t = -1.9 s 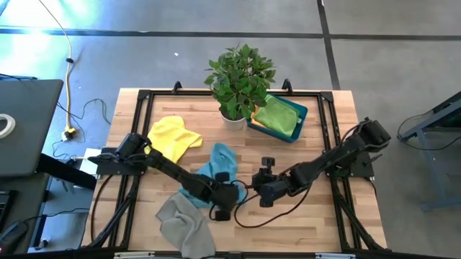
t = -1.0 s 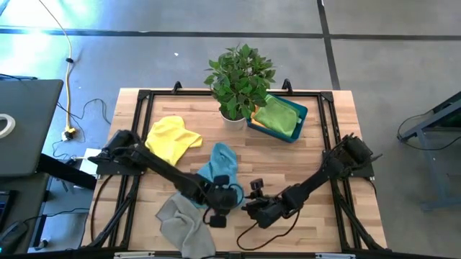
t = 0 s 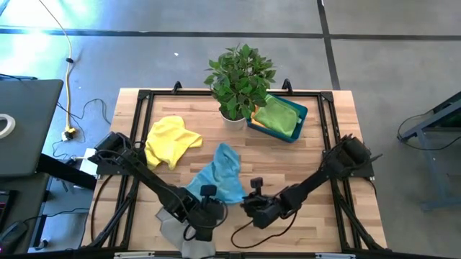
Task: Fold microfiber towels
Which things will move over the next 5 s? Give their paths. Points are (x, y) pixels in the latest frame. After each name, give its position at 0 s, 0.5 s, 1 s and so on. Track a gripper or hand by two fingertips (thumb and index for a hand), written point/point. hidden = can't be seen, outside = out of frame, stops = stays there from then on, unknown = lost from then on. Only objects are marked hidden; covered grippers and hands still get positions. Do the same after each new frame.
blue microfiber towel: (216, 179) (218, 178) (221, 179) (225, 180) (228, 181) (229, 181) (230, 181) (230, 180) (232, 179) (235, 178) (237, 169)
robot's left gripper: (220, 210)/(220, 217) (230, 194)/(231, 201) (224, 188)/(225, 194) (215, 185)/(216, 191) (213, 196)/(214, 199) (217, 199)/(218, 205) (214, 208)/(214, 208) (201, 190)/(201, 190) (203, 175)/(203, 175) (215, 158)/(215, 158) (218, 156)/(218, 156)
robot's right gripper: (242, 198)/(242, 198) (240, 195)/(240, 195) (244, 190)/(244, 190) (245, 186)/(245, 186) (244, 180)/(244, 180) (243, 179)/(243, 179) (246, 180)/(246, 180) (251, 185)/(251, 185) (253, 174)/(253, 174) (262, 161)/(262, 161) (265, 164)/(265, 164)

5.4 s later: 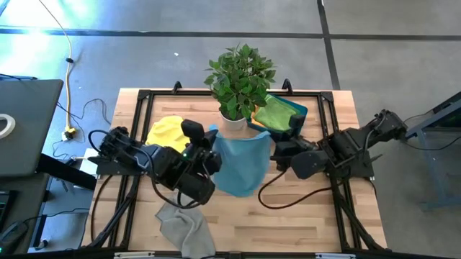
blue microfiber towel: (239, 161) (239, 157) (242, 170) (241, 151) (240, 133) (236, 156) (235, 177) (235, 180) (235, 176) (235, 173) (235, 172)
robot's left gripper: (217, 129)/(217, 129) (218, 153)/(218, 153) (218, 157)/(218, 157) (218, 120)/(218, 120) (217, 117)/(217, 117) (214, 171)/(214, 171) (212, 210)/(212, 210) (212, 213)/(212, 213) (208, 180)/(208, 180) (207, 159)/(207, 159) (208, 150)/(209, 152)
robot's right gripper: (268, 131)/(268, 131) (265, 158)/(265, 158) (265, 165)/(265, 165) (272, 127)/(272, 127) (278, 117)/(278, 117) (277, 169)/(277, 168) (273, 207)/(273, 207) (269, 208)/(269, 208) (260, 180)/(260, 180) (260, 159)/(260, 159) (262, 155)/(263, 151)

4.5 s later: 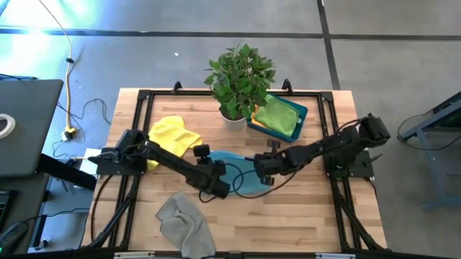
blue microfiber towel: (235, 173) (235, 172) (235, 171) (235, 171) (236, 175) (240, 186) (240, 185) (241, 184) (249, 178) (253, 176) (253, 176)
passerby's hand: outside outside outside outside outside outside outside outside outside (390, 189)/(383, 197) (388, 125)/(383, 133)
robot's left gripper: (207, 160)/(207, 160) (208, 150)/(209, 153) (207, 161)/(207, 167) (213, 176)/(213, 181) (213, 181)/(213, 187) (222, 199)/(222, 203) (225, 195)/(224, 199) (217, 197)/(216, 201) (214, 197)/(214, 201) (212, 200)/(211, 205) (204, 206)/(204, 211)
robot's right gripper: (260, 160)/(260, 160) (262, 155)/(263, 152) (261, 173)/(263, 166) (258, 185)/(260, 178) (260, 189)/(263, 183) (264, 190)/(266, 184) (265, 189)/(267, 183) (261, 189)/(264, 184) (273, 178)/(276, 172) (256, 201)/(255, 194) (245, 215)/(243, 205)

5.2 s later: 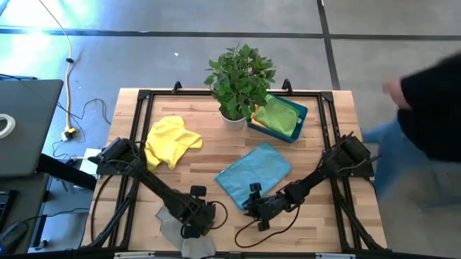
blue microfiber towel: (253, 176) (253, 176) (253, 179) (253, 183) (255, 186) (258, 189) (260, 189) (261, 189) stops
passerby's hand: (386, 83)/(383, 90) (361, 22)/(360, 32) outside outside outside outside outside outside outside outside outside
robot's left gripper: (202, 209)/(202, 214) (200, 213)/(199, 217) (212, 204)/(212, 208) (224, 203)/(223, 209) (224, 199)/(224, 204) (226, 204)/(226, 210) (238, 204)/(238, 210) (242, 207)/(242, 212) (246, 201)/(247, 206) (248, 197)/(249, 202) (248, 203)/(247, 209)
robot's right gripper: (244, 214)/(242, 205) (246, 205)/(245, 201) (243, 209)/(243, 209) (241, 209)/(241, 209) (253, 205)/(253, 205) (254, 207)/(254, 207) (250, 205)/(250, 205) (254, 204)/(254, 204) stops

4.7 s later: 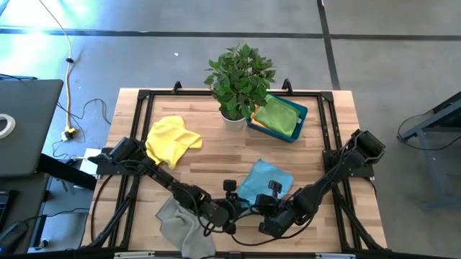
robot's left gripper: (249, 201)/(249, 206) (248, 203)/(247, 208) (252, 206)/(250, 215) (242, 208)/(240, 214) (241, 213)/(240, 213) (240, 217)/(240, 217) (241, 213)/(241, 213) (240, 211)/(240, 211) (239, 214)/(239, 214) (238, 219)/(238, 219) (235, 221)/(235, 222)
robot's right gripper: (255, 206)/(255, 206) (256, 208)/(256, 208) (254, 211)/(254, 211) (255, 213)/(255, 213) (259, 219)/(259, 217) (249, 223)/(250, 211) (238, 218)/(241, 208) (252, 234)/(251, 224) (248, 229)/(247, 219) (249, 228)/(248, 221) (250, 228)/(250, 227)

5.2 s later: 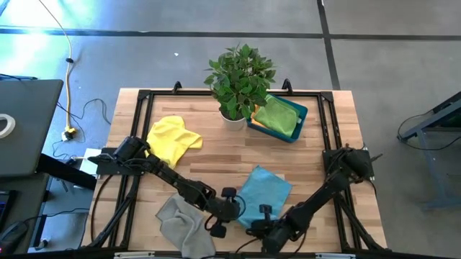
blue microfiber towel: (261, 197) (268, 190) (272, 181) (274, 174) (275, 168) (276, 163) (276, 159) stops
robot's left gripper: (236, 218)/(236, 218) (251, 195)/(251, 196) (261, 175)/(261, 175) (265, 166)/(265, 167) (266, 160)/(266, 160) (267, 151)/(267, 151) (265, 151)/(265, 152) (265, 149)/(265, 149) stops
robot's right gripper: (253, 232)/(253, 232) (269, 212)/(269, 212) (281, 192)/(281, 192) (284, 183)/(285, 182) (286, 174)/(286, 174) (286, 165)/(287, 163) (285, 156)/(289, 152) (276, 166)/(280, 162) (285, 147)/(290, 144) (270, 158)/(274, 154) (267, 161)/(270, 158)

